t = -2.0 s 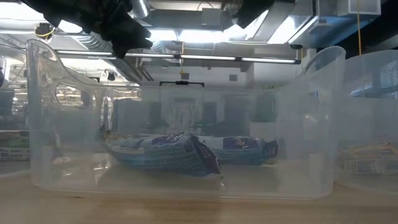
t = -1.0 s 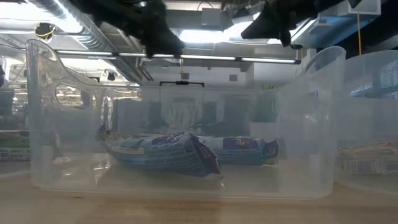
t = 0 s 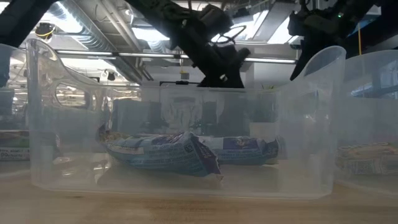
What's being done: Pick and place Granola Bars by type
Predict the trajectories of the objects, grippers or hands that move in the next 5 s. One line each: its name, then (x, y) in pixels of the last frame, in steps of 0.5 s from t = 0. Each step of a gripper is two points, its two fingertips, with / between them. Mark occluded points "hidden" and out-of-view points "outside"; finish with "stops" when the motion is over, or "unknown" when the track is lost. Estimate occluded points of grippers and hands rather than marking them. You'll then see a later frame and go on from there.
light blue granola bar: hidden hidden hidden hidden hidden hidden hidden hidden hidden (140, 49) (71, 37)
robot's left gripper: (239, 99)/(245, 96) (234, 116)/(242, 113) (238, 119)/(247, 116) (238, 120)/(248, 115) (236, 121)/(252, 114) (233, 139)/(249, 133) (234, 143)/(246, 139) (241, 139)/(243, 138) (226, 92)/(226, 91) (141, 48)/(141, 47) (60, 30)/(59, 29)
robot's right gripper: (291, 81)/(291, 82) (291, 82)/(291, 82) (292, 82)/(292, 82) (292, 82)/(292, 82) (292, 82)/(292, 82) (292, 82)/(292, 83) (292, 82)/(292, 83) (292, 82)/(292, 83) (292, 82)/(292, 82) (277, 70)/(277, 71) (258, 47)/(259, 48)

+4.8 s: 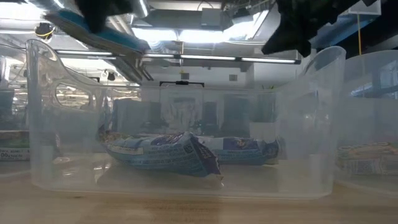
light blue granola bar: (98, 34) (30, 41) (20, 66) (16, 77) (17, 101) (19, 118) stops
robot's left gripper: (99, 36)/(98, 35) outside outside outside outside outside (11, 107)/outside (88, 47)/(83, 40) (97, 42)/(94, 35) (97, 42)/(94, 35) (92, 43)/(88, 36)
robot's right gripper: (262, 53)/(262, 54) (253, 40)/(254, 41) (252, 36)/(252, 38) (241, 36)/(241, 37) (214, 47)/(215, 48) (206, 53)/(208, 58) (203, 50)/(209, 60) (189, 80)/(196, 85) (177, 130)/(183, 130) (182, 147)/(188, 146) (185, 144)/(187, 144)

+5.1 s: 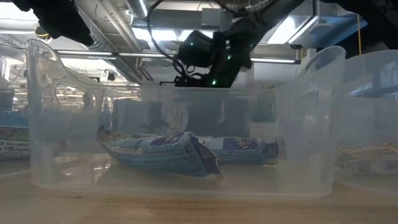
green and tan granola bar: hidden (220, 75) (304, 42) (368, 99) (378, 130) (376, 141) stops
robot's left gripper: (92, 43)/(88, 36) (94, 49)/(91, 44) (110, 55)/(109, 51) (120, 47)/(120, 41) (121, 45)/(122, 38) (123, 46)/(123, 37) (150, 63)/(155, 55) (162, 103)/(168, 99) (161, 131)/(166, 130) (158, 142)/(163, 141) (158, 141)/(162, 141)
robot's right gripper: (186, 140)/(188, 140) (206, 87)/(209, 89) (307, 39)/(308, 44) outside outside outside outside (313, 75)/(318, 76) (284, 83)/(294, 83) stops

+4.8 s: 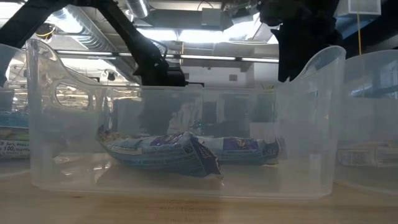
green and orange granola bar: hidden hidden (180, 72) (178, 17) hidden hidden hidden hidden hidden (369, 25) (376, 53)
robot's left gripper: (158, 141)/(164, 141) (159, 140)/(160, 140) (180, 92)/(181, 90) (201, 10)/(201, 6) outside outside outside outside outside outside outside
robot's right gripper: (282, 82)/(292, 83) (284, 83)/(294, 84) (278, 77)/(287, 78) outside outside outside outside outside outside (363, 10)/(357, 26) (388, 60)/(382, 68)

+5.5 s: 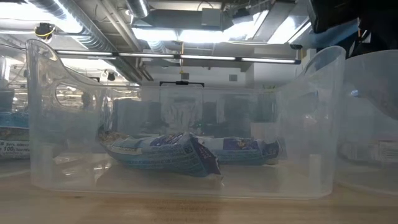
green and tan granola bar: (376, 146) (377, 154) stops
green and orange granola bar: (382, 103) (377, 144) stops
robot's left gripper: outside (208, 22)/(209, 12) (211, 61)/(213, 57) (223, 110)/(227, 107) (225, 116)/(228, 113) (211, 94)/(212, 90) (188, 70)/(189, 66) (187, 64)/(188, 59) (186, 66)/(187, 60) (185, 67)/(187, 60) (175, 60)/(175, 53)
robot's right gripper: outside outside (328, 61)/(331, 61) (302, 72)/(310, 70) (296, 74)/(304, 72) (256, 63)/(259, 68) (230, 74)/(228, 77) (239, 114)/(230, 116) (238, 140)/(230, 137) (236, 144)/(232, 143) (233, 135)/(232, 134)

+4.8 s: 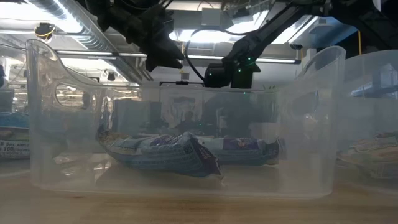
blue and red granola bar: hidden (218, 88) (180, 13) (158, 7) (148, 4) (148, 4) (148, 4) (143, 12) (117, 29) (70, 44) (40, 72)
robot's left gripper: (182, 67)/(184, 60) (164, 39)/(163, 32) (158, 39)/(157, 32) (158, 33)/(154, 21) (160, 12)/outside (160, 10)/outside outside (157, 13)/(156, 9) (132, 44)/(130, 40) (59, 54)/(54, 46) outside
robot's right gripper: (235, 143)/(234, 142) (203, 84)/(202, 85) outside outside outside outside outside outside/(154, 7) (219, 49)/(222, 55) (238, 53)/(241, 57) (241, 37)/(244, 42)

